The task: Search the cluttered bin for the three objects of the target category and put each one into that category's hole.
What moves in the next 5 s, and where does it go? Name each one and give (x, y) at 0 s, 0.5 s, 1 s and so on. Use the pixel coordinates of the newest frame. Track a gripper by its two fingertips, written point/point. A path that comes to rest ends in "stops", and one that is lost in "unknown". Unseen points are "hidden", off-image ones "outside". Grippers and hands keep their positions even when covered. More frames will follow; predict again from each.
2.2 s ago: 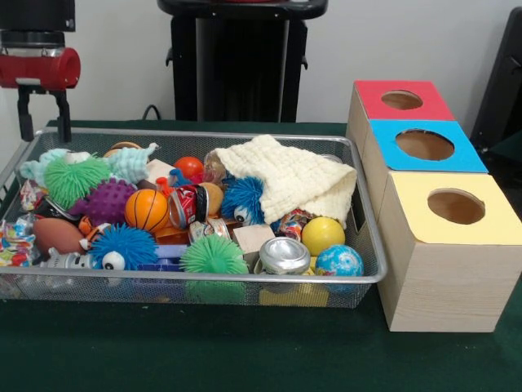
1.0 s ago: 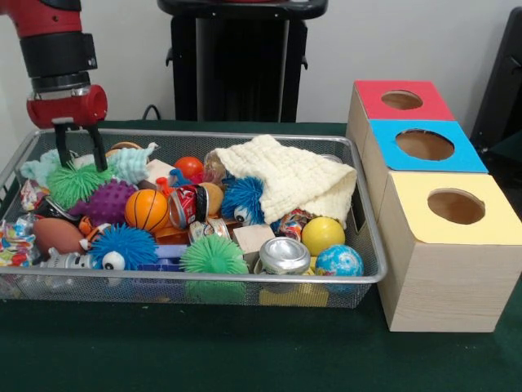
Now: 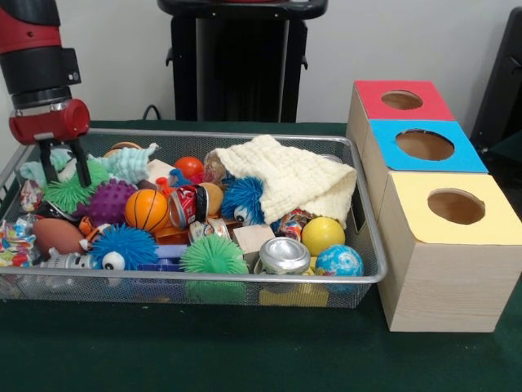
gripper: (80, 188)/(56, 191) (84, 184)/(60, 188) (83, 184)/(58, 188) (70, 186)/(44, 190) (69, 193)/(42, 197) (95, 221)/(63, 226) (121, 231)/(87, 236) (84, 218)/(50, 222) (35, 206)/(3, 209) (26, 206)/outside (35, 213)/(6, 215)

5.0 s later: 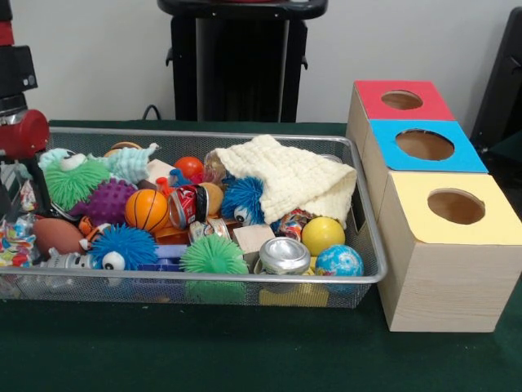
gripper: (36, 214)/(7, 216) (49, 225)/(20, 228) (57, 233)/(29, 236) (44, 226)/(18, 228) (39, 212)/(15, 214) (41, 208)/(18, 210) (43, 224)/(18, 226) (41, 225)/(16, 228) (38, 227)/(19, 228) (28, 230)/(26, 230) (29, 230)/(28, 230)

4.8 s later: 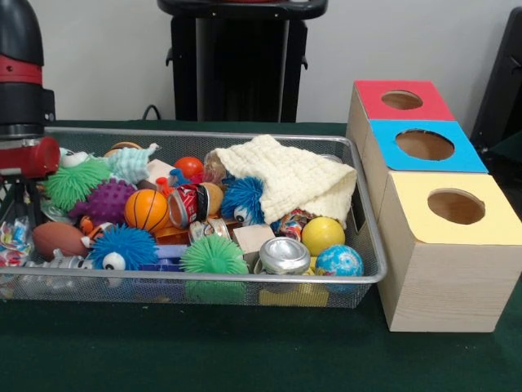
crushed clear plastic bottle: (14, 238) (30, 227) (47, 210) (72, 178) (106, 163) (134, 156) (148, 145) (161, 130) (180, 117) (210, 110) (240, 104)
brown toy football: (60, 241) (71, 235) (84, 229) (95, 215) (72, 228) (65, 234) stops
gripper: (28, 230)/(27, 230) (35, 226)/(34, 226) (63, 197)/(62, 197) (81, 160)/(79, 160) (115, 149)/(114, 149) (140, 140)/(139, 140) (154, 128)/(153, 128) (166, 113)/(165, 113) (185, 100)/(184, 100) (215, 93)/(214, 93) (246, 87)/(245, 87)

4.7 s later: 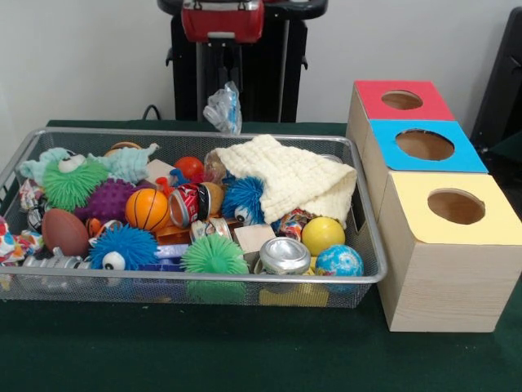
crushed clear plastic bottle: (223, 108) (251, 102) (276, 91) (302, 83) (327, 77) (350, 74) (355, 82) (357, 94) (375, 100) (392, 102) (393, 110)
gripper: (229, 91)/(228, 91) (256, 84)/(255, 84) (279, 73)/(278, 73) (304, 66)/(303, 66) (333, 60)/(331, 60) (360, 54)/(359, 54) (357, 65)/(355, 65) (360, 77)/(359, 77) (381, 83)/(379, 83) (395, 82)/(394, 82) (394, 88)/(392, 88)

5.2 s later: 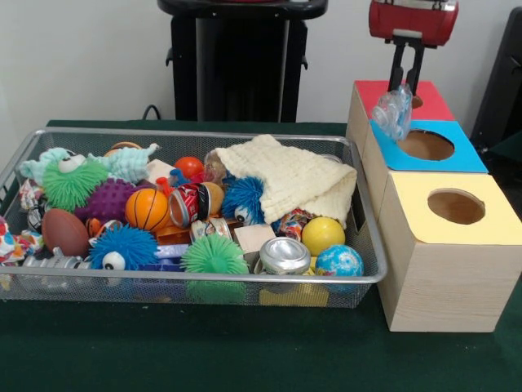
crushed clear plastic bottle: (393, 113) (412, 121) (420, 128) (415, 134) (415, 135) (417, 134) (422, 136) (425, 139) (425, 139) (422, 137) (430, 137)
gripper: (395, 92)/(394, 92) (414, 102)/(413, 102) (424, 107)/(423, 107) (416, 117)/(415, 116) (415, 121)/(413, 120) (415, 126)/(414, 126) (434, 151)/(405, 143) (428, 158)/(400, 150) (427, 161)/(398, 154) (432, 143)/(402, 137) (454, 117)/(421, 113)

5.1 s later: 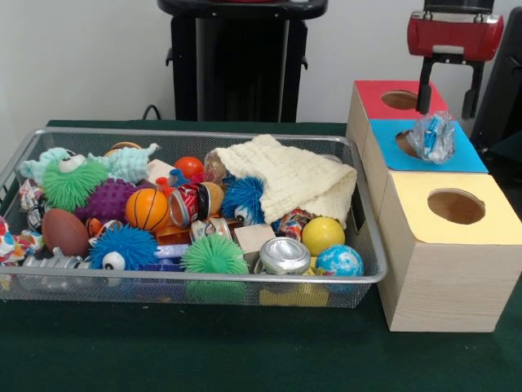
gripper: (455, 115)/(422, 111) (447, 119)/(414, 115) (451, 122)/(419, 118) (450, 119)/(417, 115) (420, 110)/(388, 105) (381, 107)/(349, 102) (352, 108)/(321, 101) (338, 111)/(309, 104) (336, 115)/(307, 109) (338, 123)/(310, 117) (330, 134)/(303, 129)

